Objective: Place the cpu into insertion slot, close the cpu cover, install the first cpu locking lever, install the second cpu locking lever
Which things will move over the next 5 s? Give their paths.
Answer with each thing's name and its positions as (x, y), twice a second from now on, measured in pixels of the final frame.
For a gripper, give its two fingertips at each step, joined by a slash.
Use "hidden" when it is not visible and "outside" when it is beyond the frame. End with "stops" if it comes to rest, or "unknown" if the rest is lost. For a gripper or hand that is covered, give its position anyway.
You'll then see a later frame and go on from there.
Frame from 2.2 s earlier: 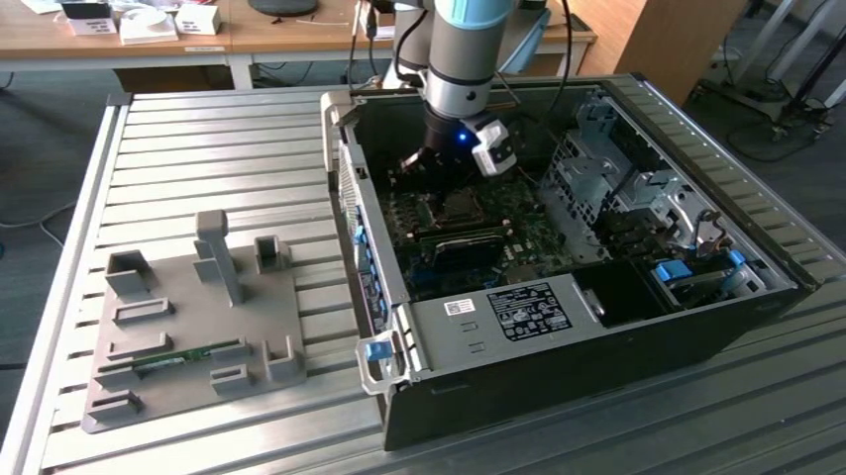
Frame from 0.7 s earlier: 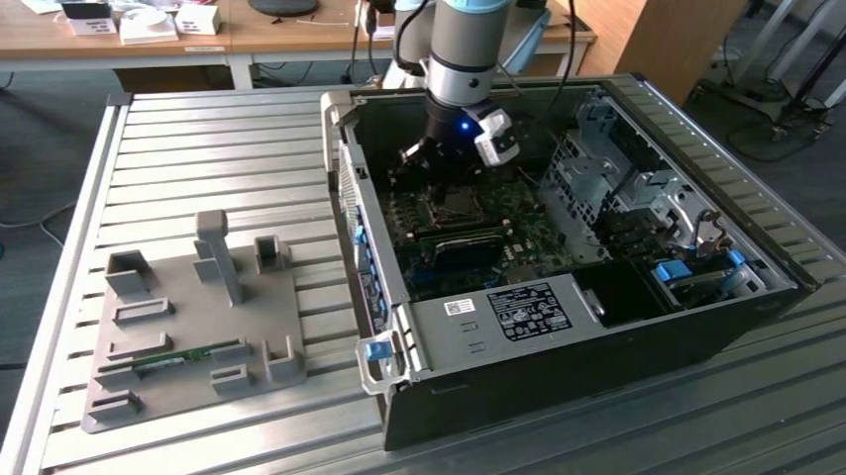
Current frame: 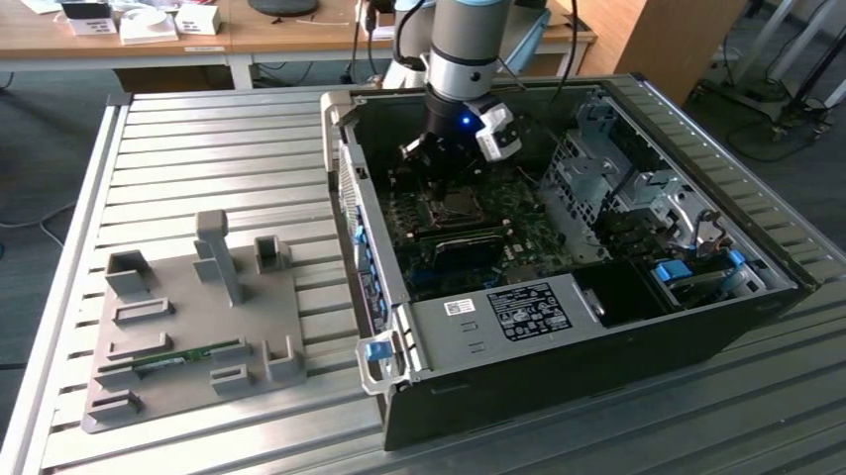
gripper: (442, 194)/(442, 194) (443, 193)/(442, 194) (443, 193)/(442, 194) (444, 193)/(444, 193) (446, 193)/(445, 193) (448, 193)/(448, 193) (453, 192)/(452, 192) (458, 191)/(457, 191) stops

